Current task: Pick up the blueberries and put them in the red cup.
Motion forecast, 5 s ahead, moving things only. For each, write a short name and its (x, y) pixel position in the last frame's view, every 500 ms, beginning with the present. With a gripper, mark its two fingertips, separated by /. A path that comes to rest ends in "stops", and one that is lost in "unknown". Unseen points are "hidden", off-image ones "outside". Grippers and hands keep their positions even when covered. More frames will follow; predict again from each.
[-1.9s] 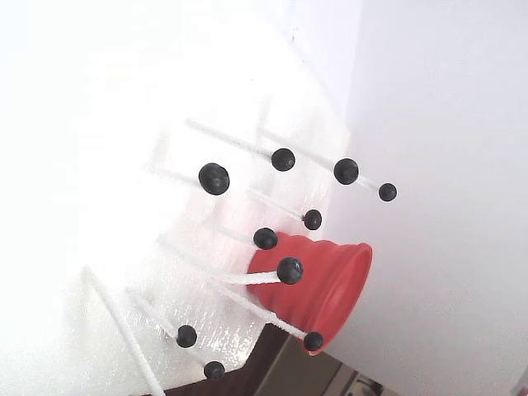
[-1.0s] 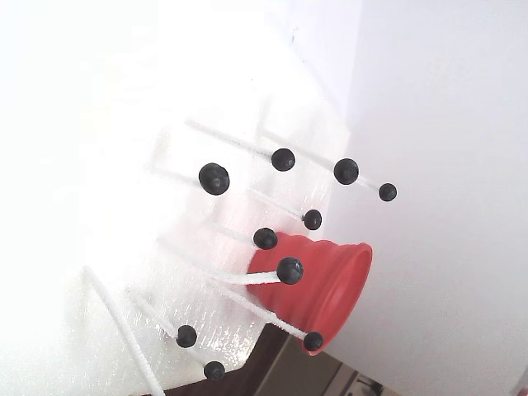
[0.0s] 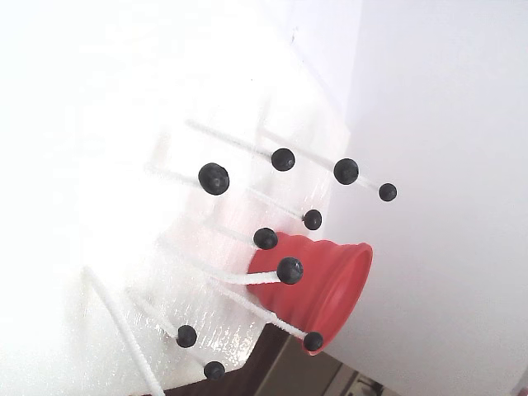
black gripper with pink tips: outside outside outside outside outside outside outside (327, 363)/(358, 372) (302, 338)/(336, 343) (274, 313)/(312, 313) (249, 291)/(291, 288)

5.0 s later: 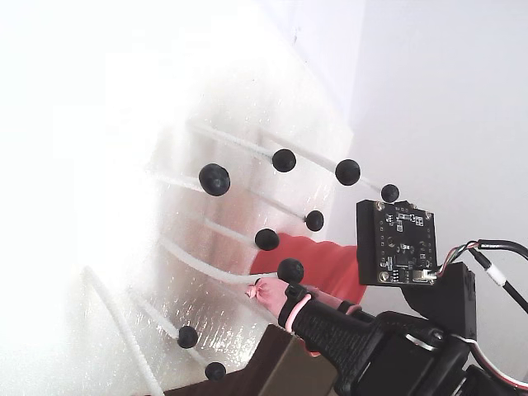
blueberry: (290, 271) (290, 271) (290, 271) (293, 271) (325, 277) (357, 300) (383, 324) hidden hidden hidden hidden
black gripper with pink tips: (249, 291)/(291, 288) (253, 280)/(292, 276) (259, 273)/(291, 270) (264, 273)/(291, 268) (296, 282)/(322, 275) (331, 303)/(355, 298) (361, 325)/(380, 325) (367, 334)/(382, 338) (372, 328)/(383, 338) (375, 324)/(384, 340) (376, 319)/(385, 340)

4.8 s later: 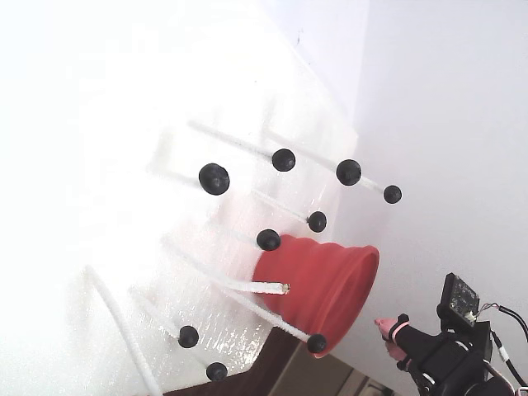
black gripper with pink tips: (376, 322)/(385, 342) (375, 315)/(385, 337) (378, 302)/(389, 326) (368, 282)/(380, 307) (339, 267)/(354, 295) (315, 257)/(335, 287) (301, 256)/(324, 286) (286, 252)/(310, 282) (262, 252)/(288, 279) (249, 247)/(278, 273) (245, 239)/(274, 264)

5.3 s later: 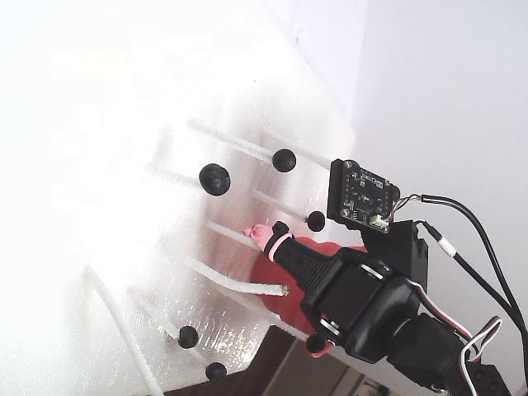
black gripper with pink tips: (247, 232)/(275, 257) (243, 235)/(267, 252) (248, 233)/(266, 246) (248, 236)/(265, 244) (273, 234)/(288, 244) (311, 260)/(323, 273) (343, 284)/(354, 299) (355, 302)/(366, 320) (363, 313)/(374, 333) (357, 298)/(368, 320) (350, 282)/(362, 306)

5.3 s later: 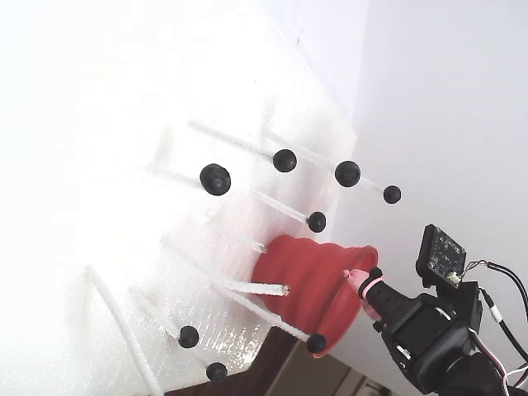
black gripper with pink tips: (346, 273)/(358, 298) (348, 249)/(359, 276) (346, 231)/(356, 261) (341, 220)/(350, 252) (331, 211)/(340, 243) (321, 202)/(330, 235) (310, 200)/(320, 234) (307, 199)/(317, 233) (307, 202)/(317, 233) stops

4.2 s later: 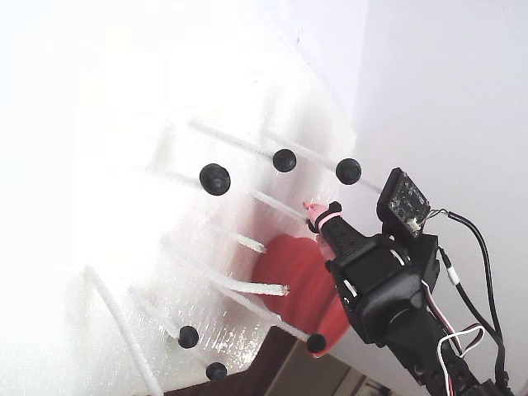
blueberry: (317, 223) (318, 223) (318, 224) (318, 224) (321, 225) (339, 227) (357, 244) (375, 267) (387, 296) (383, 320) (375, 335)
black gripper with pink tips: (305, 205)/(316, 235) (305, 205)/(315, 233) (305, 205)/(314, 230) (305, 205)/(314, 229) (307, 207)/(316, 230) (326, 208)/(334, 230) (345, 226)/(353, 248) (363, 250)/(370, 271) (376, 281)/(381, 300) (372, 305)/(377, 325) (364, 317)/(370, 338)

